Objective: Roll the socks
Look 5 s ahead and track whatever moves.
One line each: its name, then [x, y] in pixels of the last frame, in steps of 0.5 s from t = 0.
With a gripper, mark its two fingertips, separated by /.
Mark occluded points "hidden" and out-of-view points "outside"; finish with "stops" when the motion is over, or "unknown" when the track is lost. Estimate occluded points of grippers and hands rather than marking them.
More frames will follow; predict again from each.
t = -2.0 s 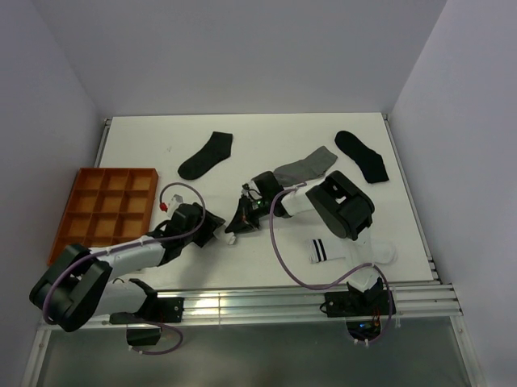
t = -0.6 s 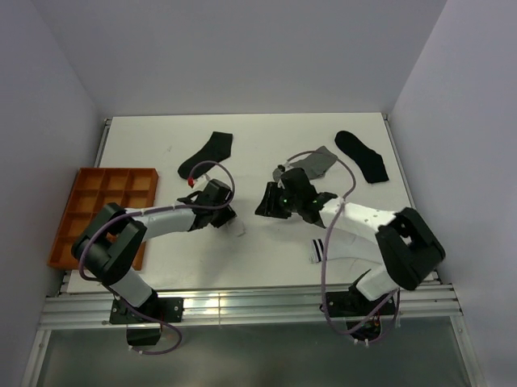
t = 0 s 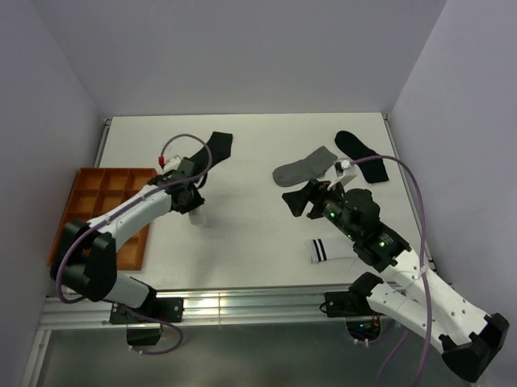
rolled white sock: [198, 215] [143, 181] [117, 187] [113, 200] [109, 202] [108, 200] [112, 203] stops
robot's left gripper: [191, 207]/[197, 204] [130, 172]/[135, 167] [104, 181]/[109, 175] [102, 198]/[106, 193] [96, 198]/[100, 193] [93, 196]/[98, 190] [102, 198]/[106, 193] [107, 204]/[112, 200] [108, 205]/[112, 200] [108, 206]/[114, 200] [108, 208]/[117, 198]
robot's right gripper: [284, 194]/[303, 192] [283, 201]/[302, 196] [283, 200]/[303, 193] [283, 201]/[303, 194] [282, 203]/[302, 196] [281, 204]/[301, 196] [281, 204]/[301, 197] [281, 204]/[301, 196] [280, 207]/[299, 199] stops

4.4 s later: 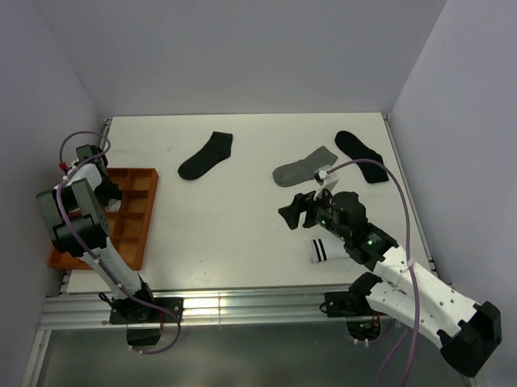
white sock with black stripes: [353, 250] [353, 250] [353, 250] [353, 250] [353, 250] [353, 250] [351, 250] [303, 229] [265, 233] [256, 228] [251, 223]
robot's left gripper: [108, 205]/[113, 200] [108, 209]/[117, 199] [105, 205]/[114, 193] [115, 206]/[119, 201] [117, 207]/[121, 201] [100, 182]/[115, 162] [126, 187]/[148, 172] [135, 195]/[157, 183] [137, 195]/[159, 183] [142, 195]/[163, 184] [143, 196]/[164, 185]
robot's right gripper: [280, 209]/[298, 201] [280, 210]/[298, 203] [278, 206]/[296, 199] [277, 205]/[295, 198] [278, 204]/[297, 199] [298, 200]/[323, 204] [307, 244]/[327, 252] [263, 232]/[280, 231] [230, 245]/[247, 237] [267, 224]/[280, 221] [252, 211]/[265, 208]

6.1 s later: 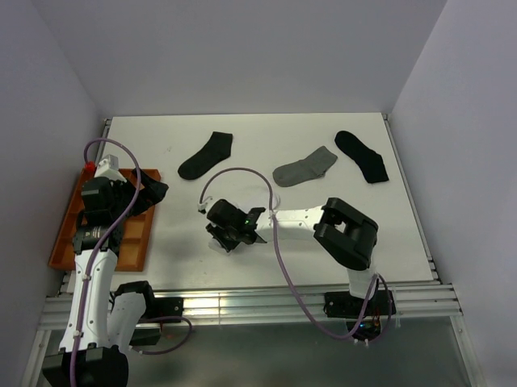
robot's left gripper: [145, 197]/[166, 186] [145, 198]/[166, 186] [144, 198]/[165, 186] [144, 198]/[165, 186] [141, 201]/[162, 187] [179, 223]/[198, 210] [202, 240]/[217, 227] [202, 240]/[212, 229] [208, 245]/[211, 242] [211, 241]/[213, 239] [212, 239]/[216, 236]

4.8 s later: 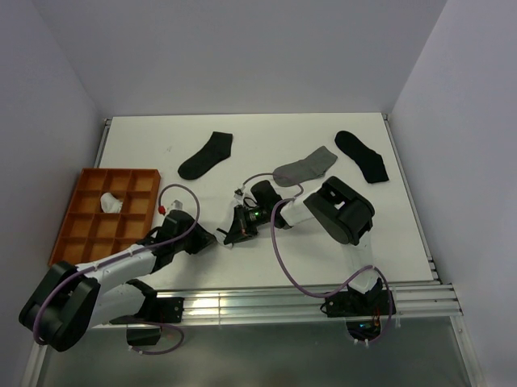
robot's left gripper: [212, 240]/[215, 237] [213, 238]/[218, 233] [219, 233]/[220, 232] [222, 229]/[222, 229] [221, 229]/[221, 229] [216, 233]/[217, 233] [209, 242]/[218, 231] [219, 235]/[222, 230] [221, 231]/[221, 231] stops
robot's right gripper: [225, 242]/[225, 242] [225, 242]/[225, 242] [225, 241]/[225, 241] [227, 233]/[233, 232] [224, 241]/[231, 236] [227, 240]/[227, 240] [230, 239]/[230, 239] [229, 240]/[229, 240] [230, 238]/[231, 238] [226, 231]/[233, 227] [229, 242]/[236, 236]

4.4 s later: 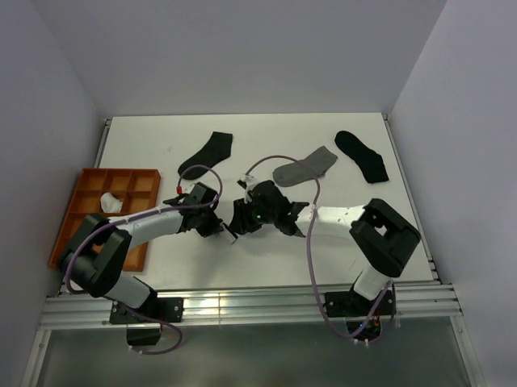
robot's left gripper: [220, 230]/[220, 230] [223, 228]/[223, 228] [223, 228]/[223, 228] [223, 228]/[223, 228] [223, 228]/[223, 228] [218, 231]/[220, 229] [202, 243]/[215, 228] [214, 243]/[222, 231] [223, 238]/[225, 235] stops
robot's right gripper: [229, 229]/[235, 226] [229, 241]/[236, 235] [222, 240]/[228, 234] [225, 240]/[229, 235] [227, 236]/[231, 233] [229, 235]/[229, 235] [231, 236]/[231, 236] [234, 240]/[234, 240] [234, 240]/[234, 240] [232, 237]/[240, 233] [230, 243]/[237, 236]

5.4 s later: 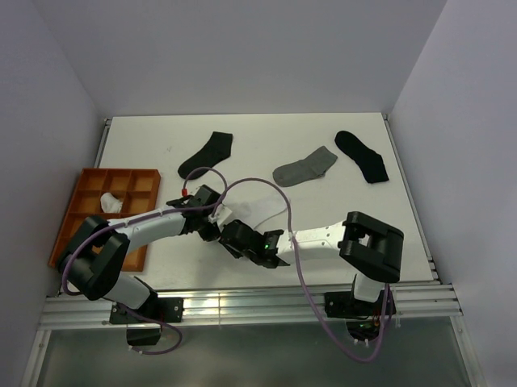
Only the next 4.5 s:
white sock with black stripes: [254, 214] [252, 215] [243, 212] [243, 212] [243, 215] [244, 215] [247, 216] [250, 217] [251, 218] [254, 222]
robot's left gripper: [223, 236]/[224, 235] [221, 234]/[222, 234] [212, 237]/[212, 236] [202, 236]/[212, 222] [205, 242]/[212, 232] [212, 242]/[216, 237] [219, 236]/[219, 236] stops
robot's right gripper: [229, 243]/[235, 237] [229, 245]/[232, 241] [226, 242]/[226, 242] [224, 242]/[224, 242] [228, 247]/[228, 247] [229, 246]/[229, 246] [230, 244]/[232, 244] [230, 241]/[236, 236] [228, 246]/[235, 240] [226, 247]/[230, 243]

